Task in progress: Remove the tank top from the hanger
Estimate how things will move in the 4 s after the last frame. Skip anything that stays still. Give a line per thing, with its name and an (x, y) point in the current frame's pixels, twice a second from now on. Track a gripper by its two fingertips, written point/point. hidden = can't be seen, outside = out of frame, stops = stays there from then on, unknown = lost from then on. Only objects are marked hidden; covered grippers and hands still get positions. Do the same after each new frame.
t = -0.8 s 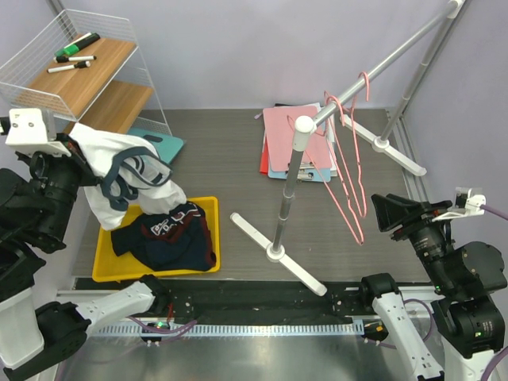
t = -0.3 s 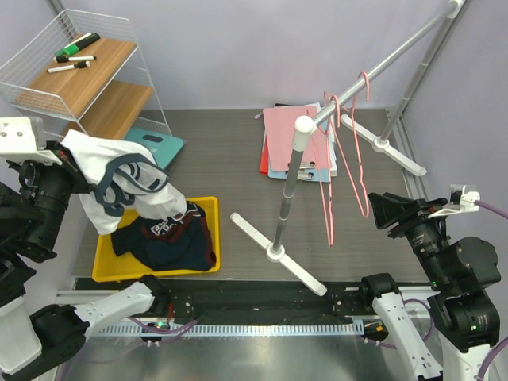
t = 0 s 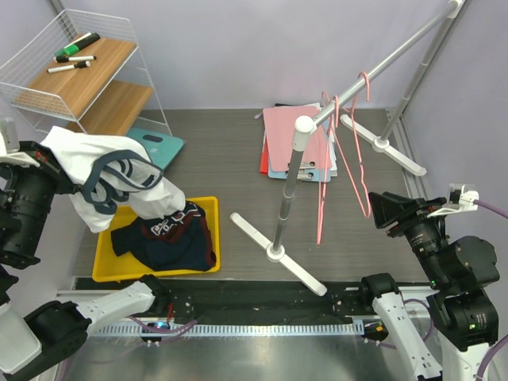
white tank top with navy trim: (118, 178) (121, 195) (146, 220) (164, 233) (167, 227) (171, 229) (174, 233) (175, 233) (181, 235)
robot's left gripper: (78, 137)/(79, 137) (91, 156)/(92, 156) (150, 204)/(151, 204) (160, 221)/(164, 219) (163, 207)/(164, 207) (170, 202)/(171, 202) (155, 223)/(166, 215) (139, 222)/(162, 206) (197, 189)/(217, 185)
robot's right gripper: (371, 192)/(384, 192) (369, 192)/(382, 192) (367, 193)/(379, 193) (363, 199)/(375, 199) (349, 209)/(359, 210) (348, 208)/(359, 208) (345, 207)/(355, 208) (338, 212)/(348, 213) (328, 218)/(339, 222)

